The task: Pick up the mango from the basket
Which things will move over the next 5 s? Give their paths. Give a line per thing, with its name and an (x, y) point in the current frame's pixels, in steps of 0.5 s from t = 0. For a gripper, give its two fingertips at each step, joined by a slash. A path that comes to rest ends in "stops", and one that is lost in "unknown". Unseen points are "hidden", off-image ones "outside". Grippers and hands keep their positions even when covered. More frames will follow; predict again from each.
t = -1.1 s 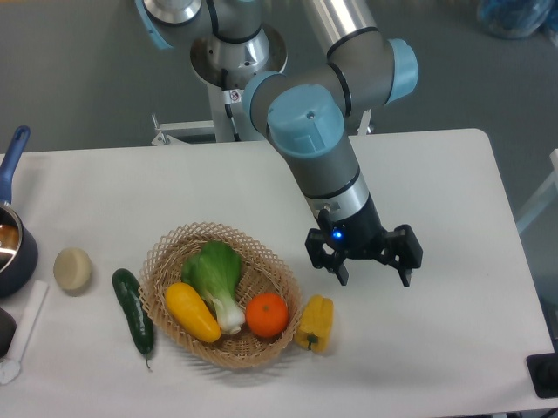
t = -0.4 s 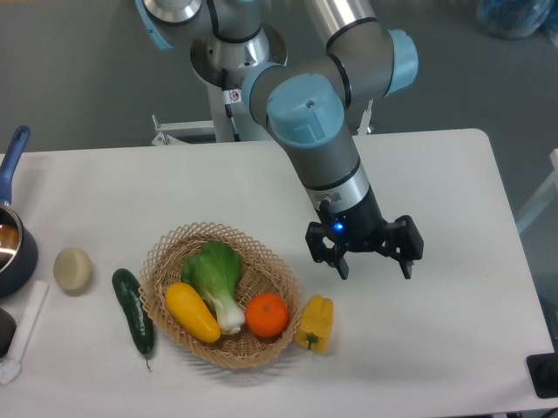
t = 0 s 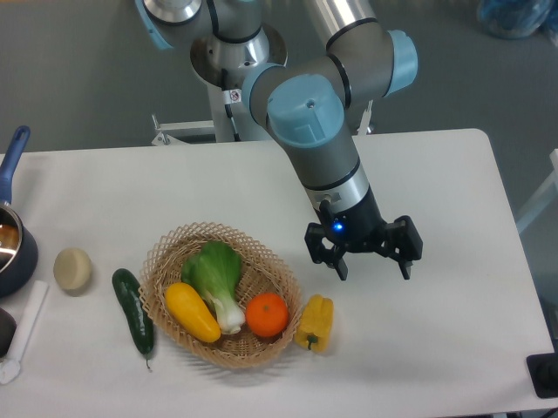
gripper: (421, 269)/(362, 272) (373, 260)/(319, 266) (305, 274)/(253, 288) (268, 284)/(216, 297) (257, 291)/(205, 304) (238, 298)/(188, 312) (231, 301)/(182, 314) (228, 301)/(179, 315) stops

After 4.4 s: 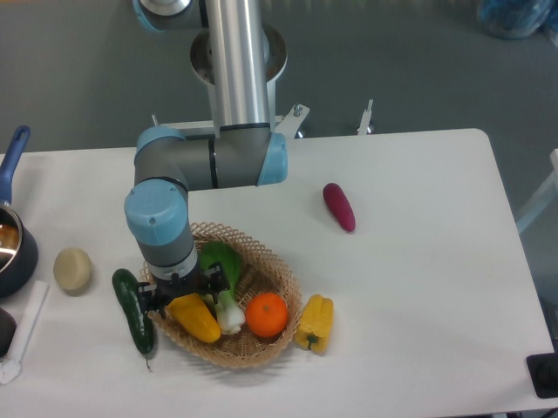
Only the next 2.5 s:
yellow mango: (193, 313) (192, 314) (190, 316) (189, 317) (265, 304) (338, 285)
gripper: (226, 300)/(179, 315) (225, 301)/(179, 315) (217, 308)/(186, 318) (212, 313)/(190, 319) (294, 297)/(271, 296) (376, 275)/(352, 272)

